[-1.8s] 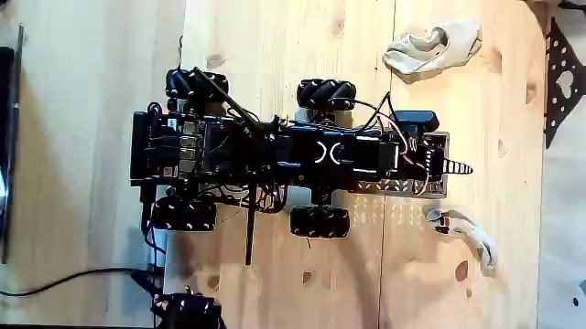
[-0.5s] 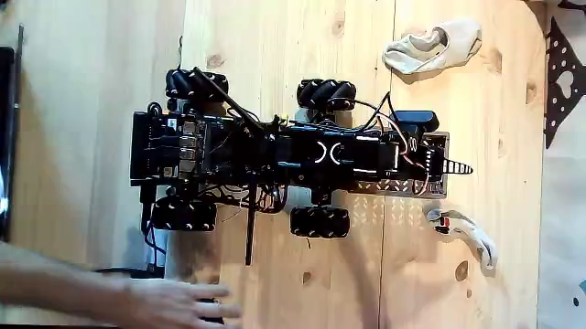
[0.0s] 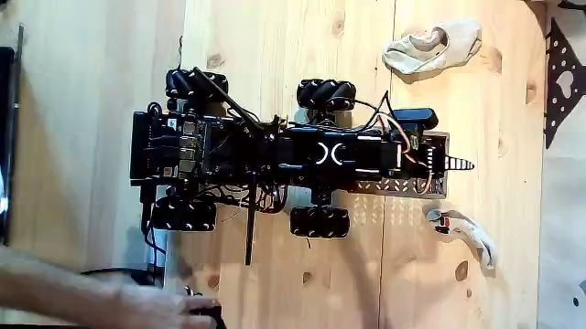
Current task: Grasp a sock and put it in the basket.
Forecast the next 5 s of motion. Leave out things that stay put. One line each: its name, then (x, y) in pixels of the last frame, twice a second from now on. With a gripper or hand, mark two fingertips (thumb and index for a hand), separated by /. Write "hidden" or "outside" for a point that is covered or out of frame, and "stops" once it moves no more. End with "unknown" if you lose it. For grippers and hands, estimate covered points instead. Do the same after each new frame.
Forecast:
gripper: (430, 167)/(393, 166) (512, 177)/(469, 173) (528, 105)/(484, 120) (459, 34)/(436, 74) (420, 47)/(404, 87) (426, 33)/(410, 72) (413, 42)/(399, 82) (413, 23)/(401, 62) (403, 29)/(391, 67) (407, 34)/(392, 73) (427, 47)/(398, 74)

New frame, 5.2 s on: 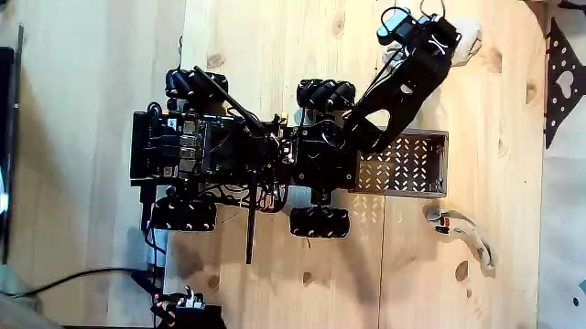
plain off-white sock: (433, 48) (433, 48) (451, 62) (469, 77) (475, 102) (467, 126) (459, 142) (444, 153) (430, 163) (428, 167) (420, 167)
human hand: outside outside outside outside (159, 287)/(203, 308) outside outside outside (190, 293)/(222, 297) (194, 295)/(225, 300) (188, 292)/(219, 296)
gripper: (415, 56)/(388, 82) (415, 63)/(397, 78) (455, 32)/(455, 32) (513, 60)/(513, 60) (518, 114)/(517, 114) (489, 139)/(488, 138) (477, 163)/(477, 163) (455, 167)/(454, 167) (439, 166)/(438, 166) (434, 174)/(405, 170) (436, 171)/(413, 170)

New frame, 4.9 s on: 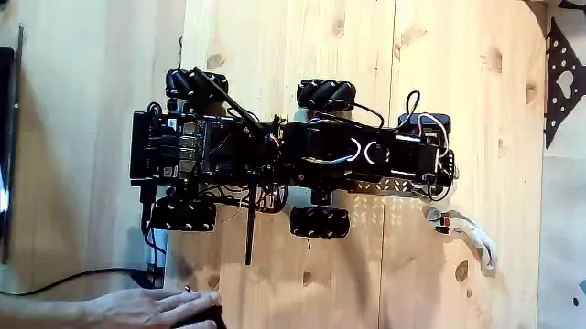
plain off-white sock: (422, 167) (412, 164) stops
human hand: (188, 292)/(220, 297) (187, 291)/(218, 292) (181, 286)/(215, 285) (211, 290)/(225, 302) (193, 269)/(208, 278) outside outside outside outside outside outside
gripper: (434, 174)/(410, 172) (433, 167)/(432, 168) (455, 161)/(455, 161) (430, 165)/(430, 165) (429, 169)/(429, 169) stops

